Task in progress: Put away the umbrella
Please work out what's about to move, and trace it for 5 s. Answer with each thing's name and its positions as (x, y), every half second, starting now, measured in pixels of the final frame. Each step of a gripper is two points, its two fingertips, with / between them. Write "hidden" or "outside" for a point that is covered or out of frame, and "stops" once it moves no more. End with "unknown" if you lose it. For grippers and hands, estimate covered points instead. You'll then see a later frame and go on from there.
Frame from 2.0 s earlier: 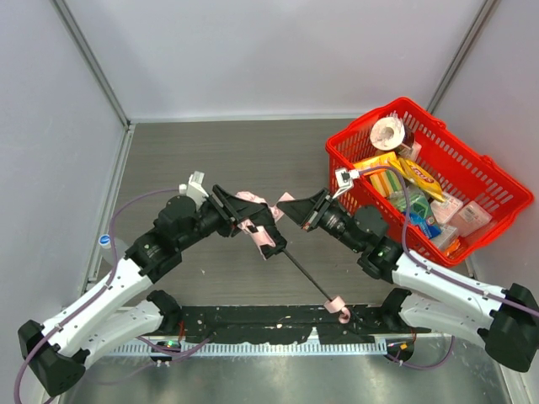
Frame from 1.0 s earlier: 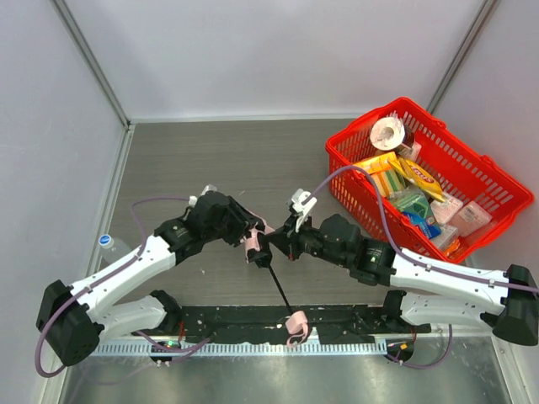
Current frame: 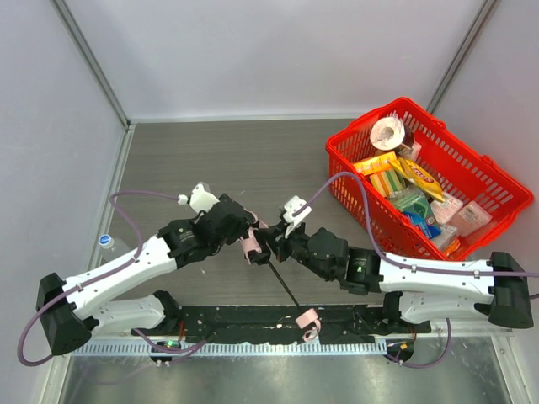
pink and black folding umbrella: (270, 263) (261, 268) (254, 274) (254, 274) (253, 268) (253, 255) (252, 250) (252, 249) (253, 251) (253, 251) (256, 241)
robot's left gripper: (240, 225)/(250, 215) (234, 230)/(245, 221) (229, 237)/(241, 228) (223, 237)/(235, 229) (225, 234)/(236, 227) (240, 209)/(248, 205) (241, 206)/(251, 204) (242, 204)/(251, 202) (245, 206)/(254, 204) (245, 206)/(254, 205) (236, 201)/(242, 198)
robot's right gripper: (259, 230)/(259, 230) (248, 240)/(248, 240) (242, 250)/(243, 250) (223, 257)/(224, 256) (253, 243)/(254, 242) (262, 244)/(277, 234) (247, 249)/(260, 239) (252, 248)/(263, 241) (256, 244)/(262, 240) (257, 244)/(257, 244) (255, 219)/(255, 219)

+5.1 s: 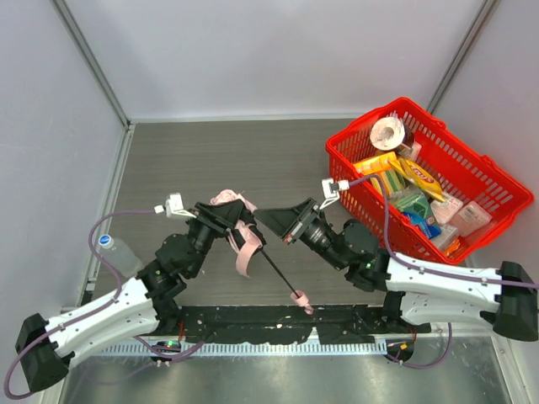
pink and black folding umbrella: (256, 240) (252, 229) (260, 219) (273, 210) (284, 203) (292, 209) (287, 229) (286, 238) (283, 241) (272, 257) (265, 264)
robot's left gripper: (236, 202)/(242, 198) (228, 190)/(234, 186) (230, 181)/(230, 175) (244, 172)/(241, 166) (261, 161)/(258, 156) (272, 162)/(265, 156) (270, 190)/(266, 179) (259, 213)/(262, 202) (252, 223)/(257, 212) (247, 235)/(253, 224) (241, 240)/(250, 231)
robot's right gripper: (255, 211)/(255, 211) (258, 210)/(263, 209) (296, 212)/(310, 225) (272, 224)/(272, 247) (269, 229)/(268, 249) (262, 220)/(262, 220) (266, 190)/(266, 190) (277, 195)/(277, 195) (272, 206)/(273, 206) (267, 232)/(267, 232) (255, 242)/(256, 242)

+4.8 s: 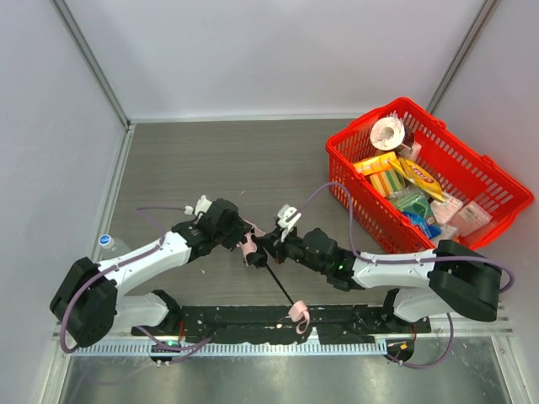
pink and black folding umbrella: (265, 262) (264, 266) (269, 269) (269, 271) (269, 274) (267, 275) (264, 276) (263, 278) (259, 281) (251, 286) (245, 288)
robot's left gripper: (243, 237)/(251, 227) (241, 234)/(249, 226) (243, 233)/(252, 225) (243, 235)/(253, 226) (247, 241)/(257, 234) (241, 241)/(251, 234) (238, 240)/(249, 233) (242, 243)/(252, 236) (238, 247)/(249, 240) (229, 251)/(240, 245) (226, 252)/(238, 247)
robot's right gripper: (257, 239)/(257, 238) (264, 233)/(264, 233) (261, 237)/(261, 237) (260, 242)/(260, 242) (265, 251)/(265, 251) (257, 256)/(257, 256) (257, 250)/(257, 250) (255, 260)/(255, 260) (252, 257)/(252, 257) (249, 258)/(249, 258) (245, 259)/(245, 259)

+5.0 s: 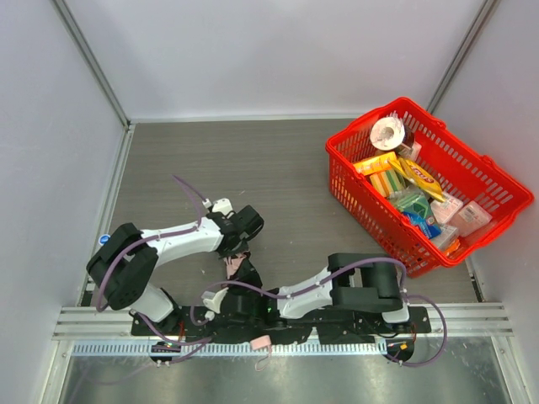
pink and black folding umbrella: (245, 289) (246, 285) (260, 268) (271, 243) (283, 213) (286, 202) (287, 202) (288, 204) (284, 223) (280, 242) (281, 243)
robot's left gripper: (226, 252)/(239, 247) (228, 245)/(240, 240) (235, 236)/(246, 230) (253, 203)/(259, 196) (265, 174)/(267, 168) (269, 158)/(268, 153) (270, 157)/(269, 151) (273, 158)/(271, 152) (273, 158)/(270, 152) (272, 196)/(271, 188) (250, 221)/(254, 212)
robot's right gripper: (245, 259)/(245, 259) (260, 263)/(259, 243) (272, 249)/(295, 226) (289, 221)/(308, 232) (276, 229)/(278, 250) (274, 222)/(274, 241) (272, 223)/(271, 232) (268, 224)/(268, 231) (266, 221)/(266, 221) (278, 192)/(278, 192) (281, 196)/(281, 196)

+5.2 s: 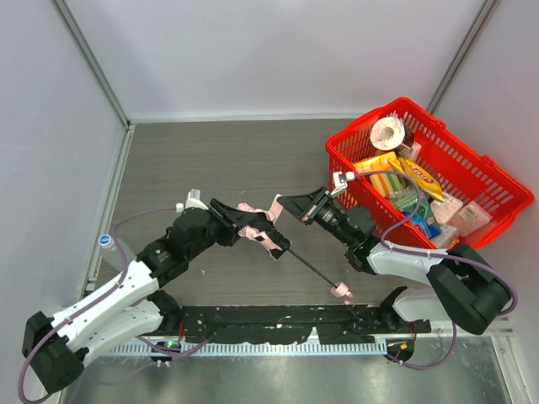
pink and black folding umbrella: (282, 242) (270, 253) (264, 258) (264, 261) (266, 264) (269, 265) (273, 264) (266, 263) (253, 236) (242, 193) (244, 184)
robot's left gripper: (250, 225)/(255, 216) (249, 232)/(254, 222) (243, 237)/(250, 227) (244, 237)/(252, 228) (243, 237)/(251, 228) (246, 237)/(253, 228) (247, 235)/(254, 227) (246, 236)/(253, 228) (237, 192)/(247, 191) (239, 164)/(251, 171) (241, 175)/(253, 181)
robot's right gripper: (280, 197)/(280, 197) (270, 220)/(270, 220) (254, 232)/(254, 232) (247, 245)/(247, 245) (249, 251)/(249, 251) (253, 254)/(253, 254) (252, 273)/(255, 270) (247, 268)/(251, 265) (279, 245)/(286, 241) (299, 232)/(307, 229) (299, 234)/(307, 231)

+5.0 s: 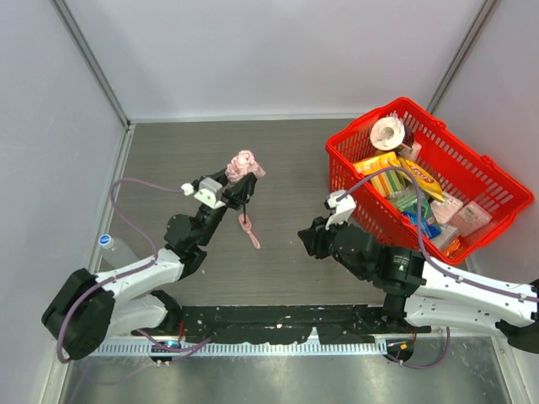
pink and black folding umbrella: (243, 183) (249, 199) (250, 213) (247, 227) (246, 236) (246, 236) (245, 236) (244, 236) (235, 269) (234, 275) (234, 274)
robot's left gripper: (240, 163)/(252, 170) (243, 211)/(254, 217) (252, 176)/(264, 176) (229, 218)/(257, 221) (229, 195)/(259, 197) (186, 193)/(217, 195) (169, 204)/(198, 206) (177, 209)/(205, 215) (165, 212)/(192, 219) (164, 213)/(192, 220) (168, 207)/(194, 214)
robot's right gripper: (299, 233)/(307, 230) (297, 239)/(305, 236) (299, 239)/(306, 236) (300, 238)/(307, 236) (294, 245)/(302, 241) (261, 248)/(276, 242) (242, 244)/(265, 241) (234, 239)/(255, 237) (232, 269)/(241, 254) (243, 292)/(247, 266) (279, 234)/(304, 216)

